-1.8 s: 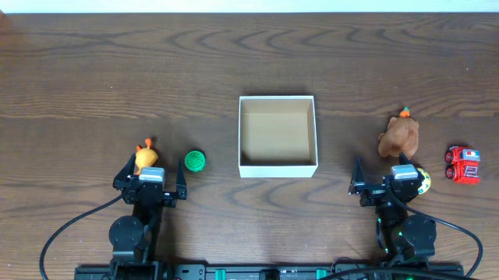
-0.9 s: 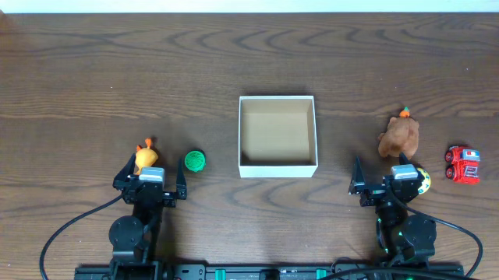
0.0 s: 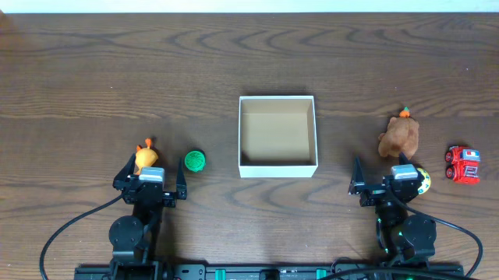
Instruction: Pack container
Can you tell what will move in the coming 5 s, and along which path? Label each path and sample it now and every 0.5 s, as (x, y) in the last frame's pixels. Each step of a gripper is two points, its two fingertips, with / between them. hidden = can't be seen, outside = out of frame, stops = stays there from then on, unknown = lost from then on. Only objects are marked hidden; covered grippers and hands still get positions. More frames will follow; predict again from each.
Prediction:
robot's left gripper: (139, 157)/(181, 160) (139, 157)/(181, 160) (140, 158)/(180, 160) (138, 161)/(178, 158) (139, 173)/(179, 165) stops
robot's right gripper: (356, 158)/(398, 155) (356, 158)/(397, 155) (355, 160)/(396, 157) (362, 160)/(406, 159) (419, 145)/(464, 163) (467, 139)/outside (460, 145)/outside (456, 150)/(496, 164) (453, 154)/(487, 167) (461, 153)/(481, 160) (461, 152)/(478, 158)

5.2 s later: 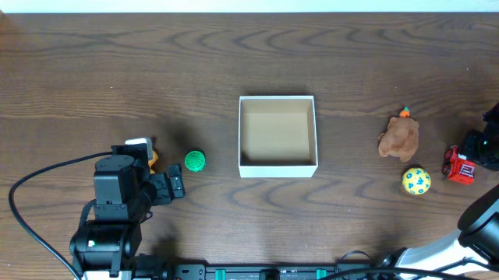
red toy fire truck: (461, 164) (462, 120) (342, 98) (327, 109) (312, 121) (300, 130) stops
brown plush animal: (399, 135) (399, 135) (399, 135) (399, 135) (399, 135) (399, 135) (399, 135) (399, 135) (399, 136) (385, 127) (328, 94)
robot's right gripper: (461, 152)/(477, 158) (460, 104)/(479, 110) (336, 89)/(355, 90) (288, 111)/(304, 111) (284, 124)/(299, 125) (278, 121)/(312, 122) (364, 76)/(409, 90) (399, 126)/(437, 142) (403, 140)/(406, 140) (401, 117)/(402, 117) (317, 110)/(318, 110)

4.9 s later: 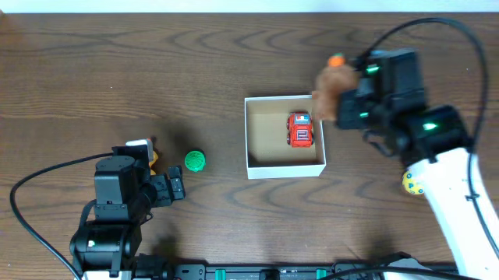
brown plush animal: (336, 89) (298, 113) (274, 129) stops
yellow ball with blue marks: (416, 181) (416, 181) (416, 181) hidden (416, 181) (416, 181) (417, 182) (417, 175) (405, 133) hidden hidden
robot's right gripper: (334, 104)/(334, 104) (281, 122)/(282, 122) (274, 135)/(281, 135) (262, 121)/(299, 121) (409, 105)/(447, 135) (414, 163)/(442, 195) (410, 177)/(423, 192) (417, 185)/(417, 185) (407, 132)/(408, 132) (326, 127)/(327, 127) (303, 147)/(304, 147)

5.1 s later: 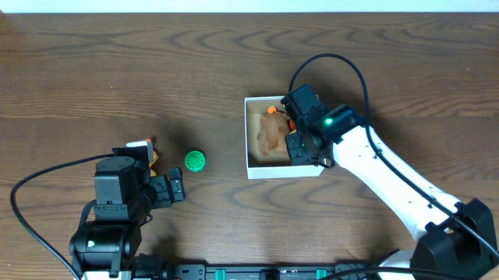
orange and blue animal toy: (146, 165) (146, 165) (146, 165) (146, 165) (146, 165) (144, 166) (153, 142) (226, 129) (277, 150) (278, 157) (278, 157)
robot's left gripper: (141, 179)/(180, 171) (141, 179)/(180, 171) (140, 179)/(180, 171) (116, 171)/(151, 152) (131, 175)/(157, 161) (142, 168)/(146, 166) (153, 140)/(154, 140) (251, 136)/(251, 136) (274, 149)/(275, 150) (259, 139)/(289, 163) (180, 132)/(222, 133)
robot's right gripper: (300, 151)/(306, 149) (296, 147)/(313, 143) (370, 112)/(410, 127) (369, 139)/(408, 153) stops

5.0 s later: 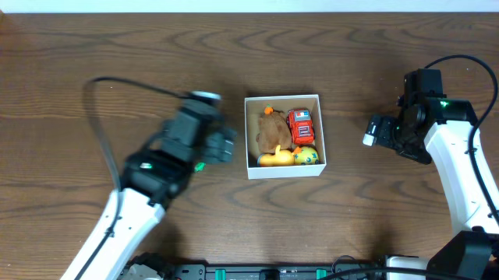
green round toy: (195, 161) (195, 161) (194, 162) (193, 162) hidden hidden hidden (257, 142) stops
robot's left gripper: (180, 132)/(222, 133) (162, 153)/(198, 140) (176, 168)/(209, 156) (183, 168)/(202, 162) (185, 161)/(202, 156) (252, 114)/(271, 119) (252, 122)/(278, 132) (238, 123)/(274, 136) (164, 95)/(207, 92) (132, 106)/(176, 97) (125, 179)/(168, 169)
robot's right gripper: (369, 139)/(408, 152) (369, 139)/(408, 152) (369, 139)/(408, 152) (369, 139)/(408, 152) (369, 139)/(408, 152) (369, 139)/(408, 152) (369, 140)/(408, 153) (369, 139)/(408, 152) (373, 99)/(414, 108) (385, 97)/(430, 105) (383, 160)/(429, 169)

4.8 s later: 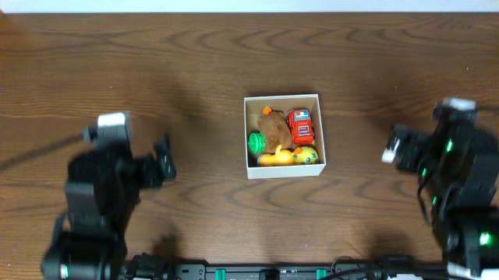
robot's left gripper: (121, 148)/(167, 140) (131, 191)/(170, 180) (131, 192)/(170, 180) (131, 193)/(170, 180) (132, 193)/(171, 180) (133, 193)/(171, 180) (133, 193)/(172, 181) (132, 193)/(171, 181) (131, 182)/(172, 176) (141, 156)/(183, 159) (142, 157)/(184, 160)
robot's right gripper: (392, 128)/(441, 138) (380, 173)/(424, 184) (375, 176)/(417, 188) (373, 165)/(416, 171) (362, 153)/(408, 147) (352, 159)/(394, 153) stops

